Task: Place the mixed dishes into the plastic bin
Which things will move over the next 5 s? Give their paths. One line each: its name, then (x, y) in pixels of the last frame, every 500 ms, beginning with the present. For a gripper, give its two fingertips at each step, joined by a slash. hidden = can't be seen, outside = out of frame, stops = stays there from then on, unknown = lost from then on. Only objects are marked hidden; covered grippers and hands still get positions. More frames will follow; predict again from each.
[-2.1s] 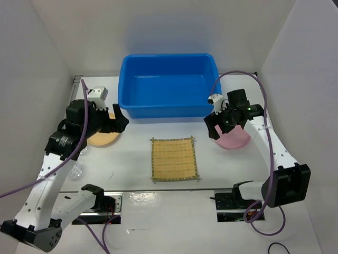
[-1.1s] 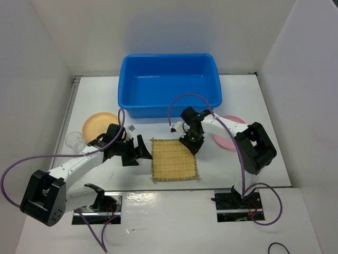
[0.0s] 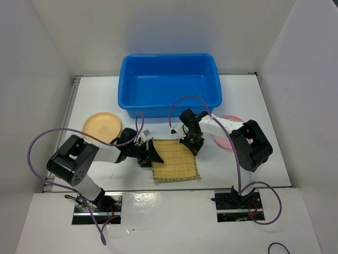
woven bamboo tray: (174, 159) (179, 154) (182, 127) (190, 78) (184, 78) (185, 89) (183, 92) (179, 92) stops
robot's left gripper: (158, 166)/(163, 162) (165, 158)/(166, 157) (168, 134)/(168, 134) (174, 72)/(174, 72) (173, 83)/(173, 83) (175, 93)/(176, 92) (170, 98)/(176, 87) (157, 94)/(166, 85) (151, 83)/(167, 80) (131, 93)/(151, 92) (108, 111)/(128, 106)
robot's right gripper: (194, 155)/(194, 155) (197, 149)/(197, 149) (241, 118)/(241, 118) (249, 123)/(249, 123) (250, 122)/(250, 122) (250, 122)/(250, 122) (239, 124)/(258, 124) (243, 132)/(262, 131) (250, 129)/(268, 129) (246, 137)/(256, 138) (248, 136)/(248, 136)

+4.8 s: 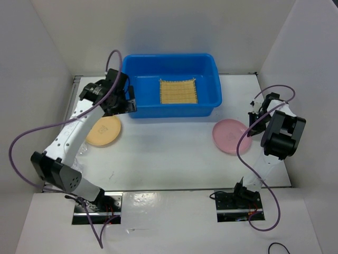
pink plate: (232, 137) (246, 111) (210, 84) (184, 88) (183, 92) (182, 93) (182, 93) (183, 93) (185, 93) stops
orange plate: (102, 129) (102, 129) (102, 129) (102, 129) (102, 129) (102, 129) (102, 129) (101, 130) (102, 131) (106, 122) (119, 76)
clear plastic cup: (77, 143) (77, 143) (77, 143) (77, 143) (77, 143) (77, 143) hidden hidden hidden hidden (66, 152)
robot's left gripper: (113, 114)/(133, 111) (102, 115)/(121, 110) (100, 113)/(119, 107) (97, 123)/(115, 116) (94, 133)/(112, 123) (104, 142)/(121, 135) (107, 137)/(124, 135) (113, 138)/(122, 137) (118, 137)/(118, 137) (118, 116)/(118, 116) (130, 65)/(130, 65)
robot's right gripper: (248, 136)/(248, 136) (263, 114)/(263, 114) (235, 62)/(235, 62) (199, 82)/(199, 82) (194, 87)/(196, 86) (191, 73)/(203, 66) (214, 92)/(227, 87) (229, 129)/(246, 122) (235, 134)/(252, 130) stops

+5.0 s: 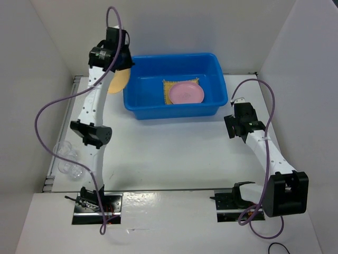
orange plate: (119, 76) (171, 77) (183, 83) (186, 90) stops
robot's left gripper: (130, 65)/(130, 65) (185, 77)/(185, 77) (195, 83)/(195, 83) (189, 91)/(201, 88) (166, 70)/(183, 68) (86, 118)/(100, 109) (66, 146)/(76, 133) (69, 154)/(79, 143) (70, 152)/(79, 142) (71, 153)/(80, 143) (73, 157)/(82, 146)

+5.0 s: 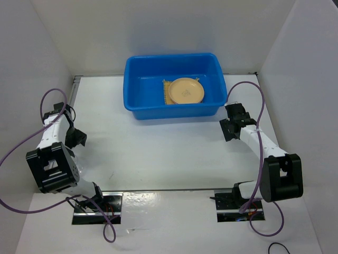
clear plastic cup: (73, 165) (75, 162) (86, 144) (112, 80) (153, 96) (151, 98) (150, 101) stops
clear plastic cup: hidden hidden hidden hidden (62, 144) (62, 144) (62, 144) hidden hidden hidden (72, 125)
robot's left gripper: (73, 157)/(82, 146) (79, 156)/(86, 148) (88, 147)/(88, 147) (127, 69)/(127, 69) (159, 98)/(159, 98) (156, 106)/(156, 106) (147, 101)/(163, 99) (92, 80)/(111, 72) (60, 136)/(73, 129) (62, 142)/(77, 134) (77, 125)/(78, 124)

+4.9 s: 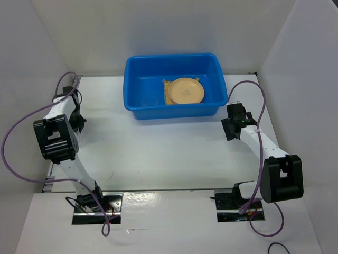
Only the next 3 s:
clear plastic cup: (69, 135) (96, 57) (142, 72) (150, 84) (146, 91) stops
robot's left gripper: (77, 133)/(79, 132) (103, 52)/(104, 51) (160, 74)/(161, 74) (153, 83)/(154, 83) (147, 92)/(154, 92) (134, 72)/(149, 69) (99, 58)/(118, 48)

